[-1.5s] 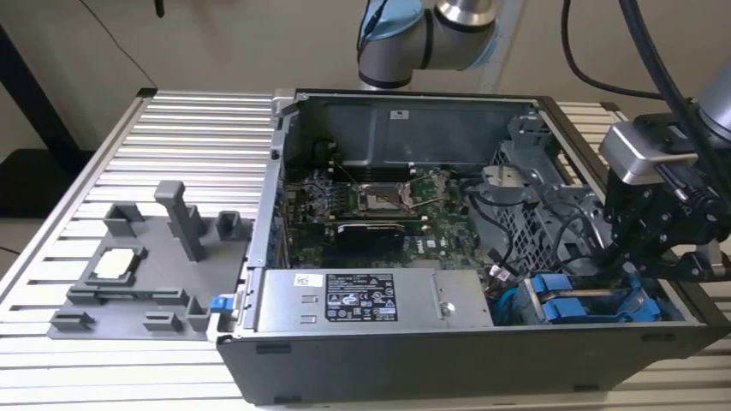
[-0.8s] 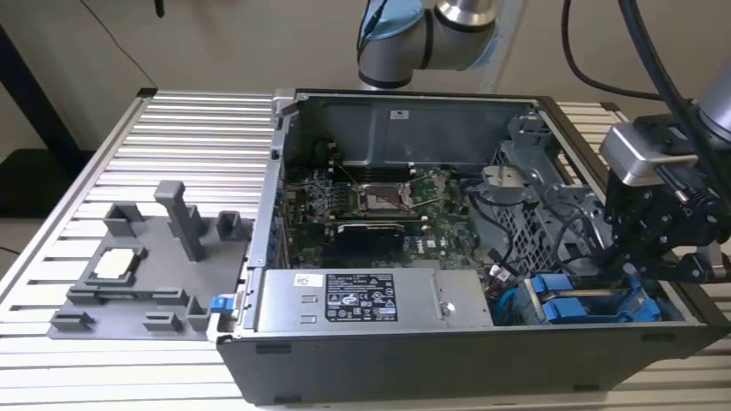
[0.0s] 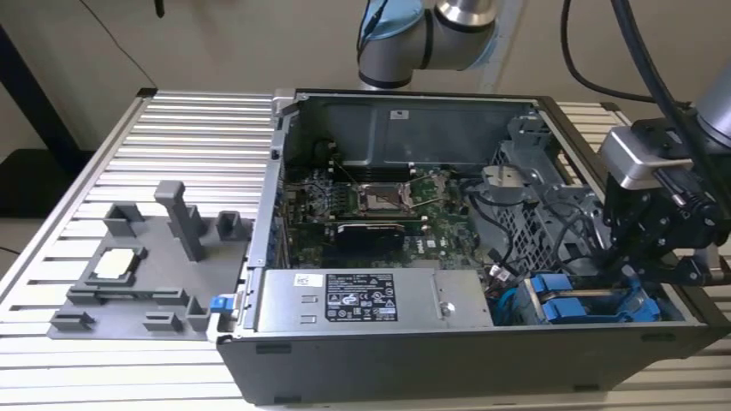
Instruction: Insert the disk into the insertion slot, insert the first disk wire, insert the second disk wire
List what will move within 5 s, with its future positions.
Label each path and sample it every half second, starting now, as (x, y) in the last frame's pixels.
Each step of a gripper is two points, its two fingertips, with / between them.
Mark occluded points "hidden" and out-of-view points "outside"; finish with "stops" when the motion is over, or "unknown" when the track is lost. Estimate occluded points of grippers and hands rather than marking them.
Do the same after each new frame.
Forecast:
gripper: (611, 265)/(616, 273) (609, 267)/(614, 275) (608, 268)/(613, 275) (607, 267)/(614, 277) (612, 258)/(622, 272) (623, 245)/(634, 259) (636, 231)/(647, 245) (639, 227)/(650, 242) (632, 217)/(642, 231) (624, 203)/(632, 218) (615, 196)/(623, 210)

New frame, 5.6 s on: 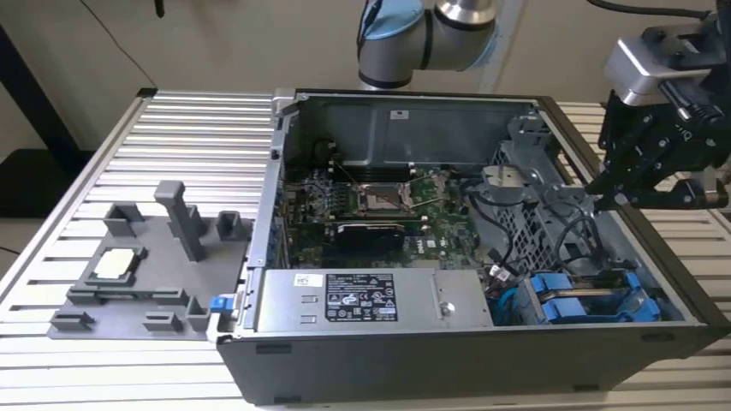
gripper: (599, 190)/(606, 203) (583, 189)/(590, 203) (569, 188)/(576, 201) (560, 185)/(566, 199) (551, 186)/(558, 199) (537, 188)/(544, 201) (533, 191)/(540, 204) (528, 192)/(535, 206) stops

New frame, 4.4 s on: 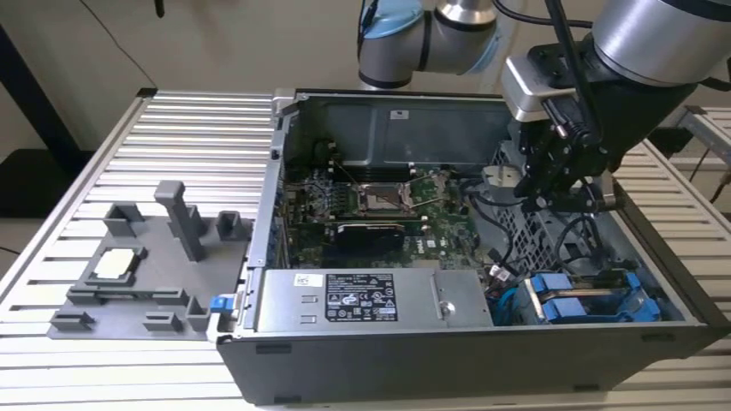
black disk wire with connector: (496, 217) (496, 217) (496, 217) (496, 217) (496, 217) (496, 217) (498, 219) (501, 224) (507, 229) (517, 234) (527, 238)
gripper: (525, 194)/(532, 207) (525, 194)/(532, 207) (527, 197)/(529, 203) (527, 198)/(529, 203) (526, 198)/(529, 203) (526, 198)/(529, 203) (528, 202)/(531, 207) (533, 213)/(536, 218) (541, 222)/(544, 227) (553, 231)/(556, 236) (567, 240)/(570, 245)

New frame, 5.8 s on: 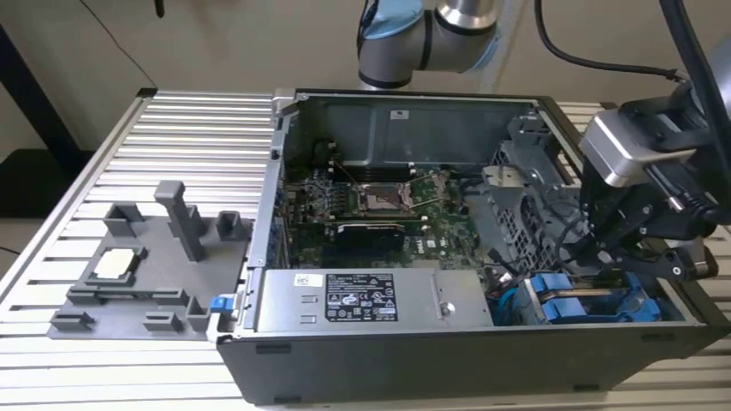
gripper: (585, 251)/(589, 256) (589, 255)/(592, 261) (595, 257)/(599, 263) (596, 259)/(599, 265) (595, 262)/(598, 267) (594, 265)/(597, 270) stops

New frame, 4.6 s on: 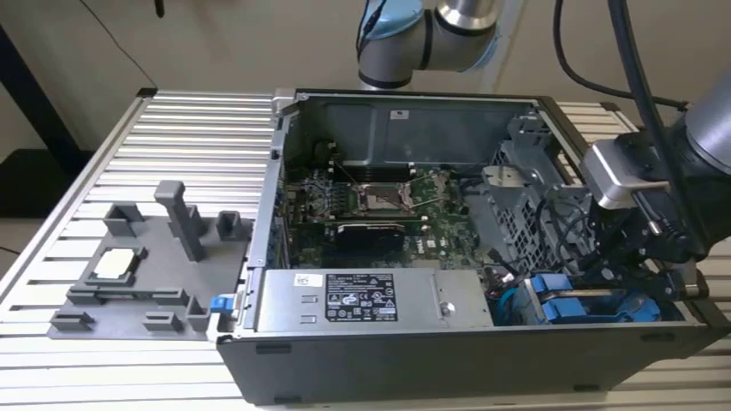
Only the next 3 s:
gripper: (593, 267)/(596, 272) (592, 268)/(595, 274) (592, 269)/(595, 274) (591, 267)/(596, 276) (594, 260)/(601, 273) (605, 248)/(612, 261) (612, 239)/(619, 252)

